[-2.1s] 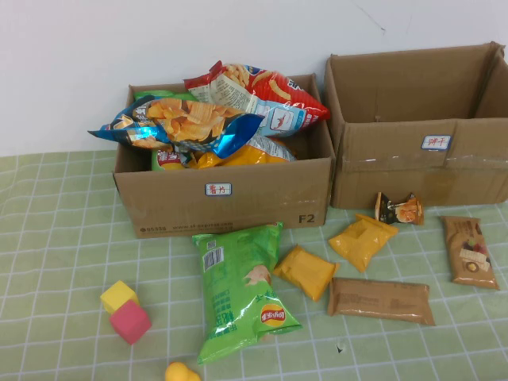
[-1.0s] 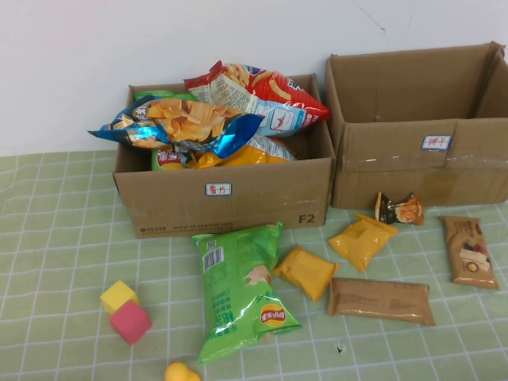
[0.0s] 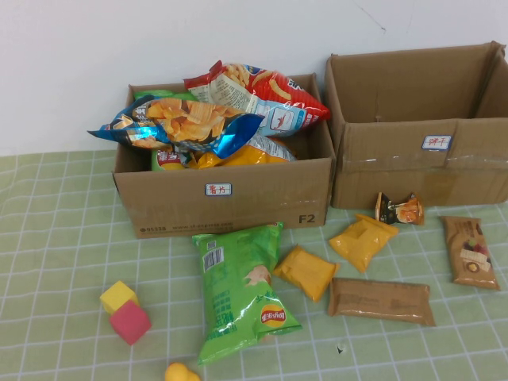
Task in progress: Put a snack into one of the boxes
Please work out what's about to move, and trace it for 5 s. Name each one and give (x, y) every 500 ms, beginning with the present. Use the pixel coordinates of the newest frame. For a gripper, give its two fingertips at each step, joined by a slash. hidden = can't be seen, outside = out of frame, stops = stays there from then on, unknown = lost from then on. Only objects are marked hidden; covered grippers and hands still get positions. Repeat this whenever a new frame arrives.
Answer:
brown wafer packet with picture: (469, 252) (469, 252) (469, 252) (469, 252) (469, 252) (473, 252) (484, 252) (487, 218) (469, 179) (431, 107) (417, 41)
robot's left gripper: outside outside outside (32, 368)/(32, 368) (27, 362)/(27, 362) (26, 359)/(26, 359) (28, 358)/(28, 358) (32, 357)/(32, 357) (33, 358)/(34, 358) (37, 357)/(37, 357) (38, 356)/(38, 356)
robot's right gripper: outside outside outside (467, 225)/(504, 225) (426, 225)/(468, 224) (423, 239)/(462, 238) (435, 241)/(466, 240) (442, 217)/(476, 216) (427, 180)/(460, 183) (389, 71)/(420, 77) (375, 56)/(404, 60)

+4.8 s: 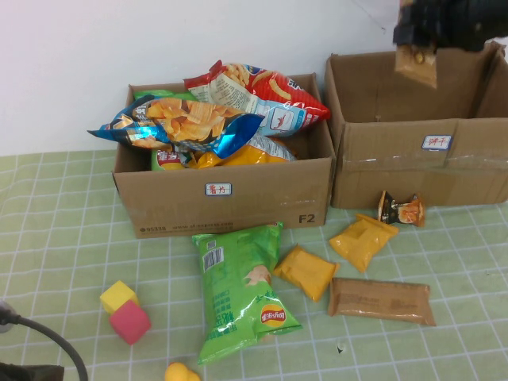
plain brown snack packet: (381, 300) (381, 300) (381, 300) (381, 300) (381, 300) (381, 300) (380, 300) (378, 305) (382, 266) hidden (371, 101)
robot's left gripper: (38, 356)/(38, 356) (37, 354)/(37, 354) (34, 347)/(34, 347) (35, 356)/(35, 356) (25, 352)/(25, 352) (31, 360)/(31, 360) (31, 359)/(31, 359) (30, 358)/(30, 358) stops
robot's right gripper: (384, 20)/(413, 26) (385, 74)/(419, 71) (394, 24)/(422, 14) (421, 93)/(438, 78) (352, 244)/(364, 214) (353, 295)/(369, 261) (355, 286)/(371, 251) (357, 302)/(371, 271) (362, 287)/(373, 259) (356, 23)/outside (367, 31)/(400, 39)

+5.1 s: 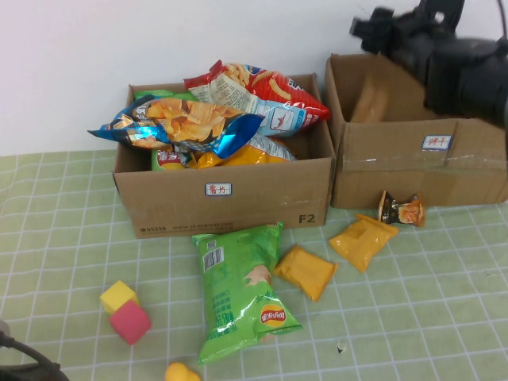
plain brown snack packet: (371, 101) (367, 121) hidden (367, 121) stops
robot's left gripper: (30, 355)/(30, 355) (25, 346)/(25, 346) (33, 358)/(33, 358) (29, 346)/(29, 346) outside outside outside outside outside outside outside
robot's right gripper: (369, 25)/(401, 35) outside (284, 82)/(284, 82) (391, 324)/(391, 324) outside outside outside stops

